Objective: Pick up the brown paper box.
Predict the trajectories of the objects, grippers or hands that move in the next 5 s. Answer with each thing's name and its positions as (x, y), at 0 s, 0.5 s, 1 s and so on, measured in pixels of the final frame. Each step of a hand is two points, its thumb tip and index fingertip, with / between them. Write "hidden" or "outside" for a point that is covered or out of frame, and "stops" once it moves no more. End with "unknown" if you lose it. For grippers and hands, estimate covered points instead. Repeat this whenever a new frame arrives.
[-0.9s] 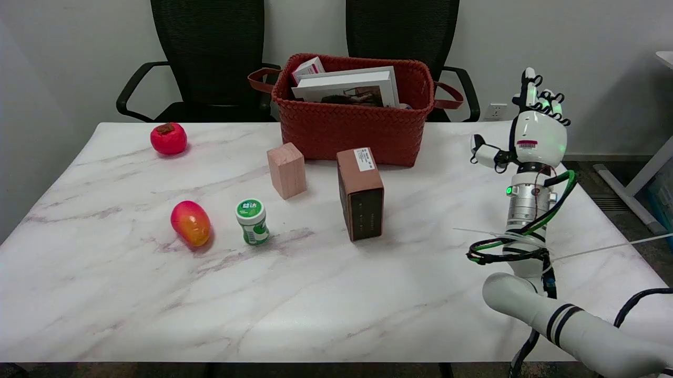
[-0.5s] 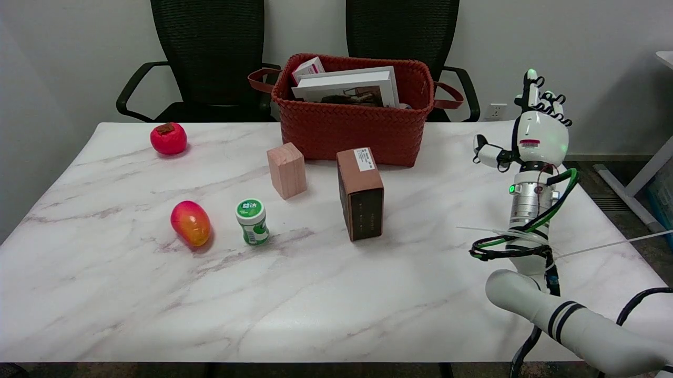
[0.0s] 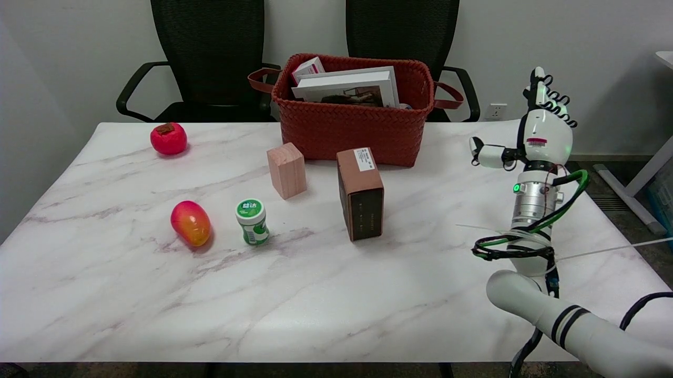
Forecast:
five-fingered robot hand: (474, 140)/(538, 69) (466, 141)/(544, 77) (444, 145)/(526, 91) (421, 156)/(508, 108) (395, 173)/(483, 126) (367, 192)/(453, 144) (351, 209)/(432, 167) (346, 219)/(433, 184) (328, 216)/(417, 183) (315, 213)/(405, 181) (323, 209)/(411, 185)

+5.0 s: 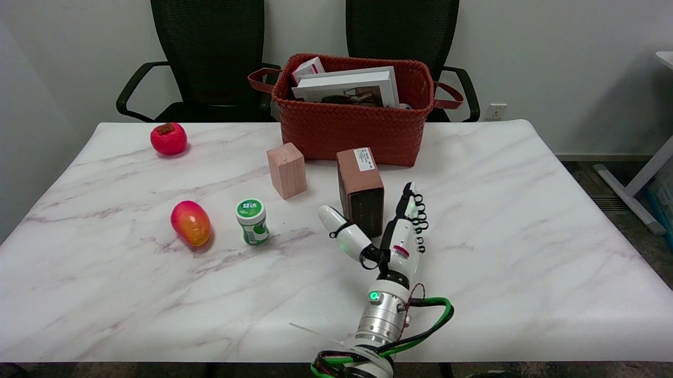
five-fingered robot hand: (323, 209)/(411, 185) (340, 198)/(421, 181) (335, 198)/(414, 173) (326, 201)/(409, 170) (321, 202)/(405, 169) (320, 200)/(402, 168) (319, 199)/(400, 168) (320, 197)/(398, 168) (325, 194)/(394, 169) (336, 191)/(380, 180) (340, 188)/(377, 182)

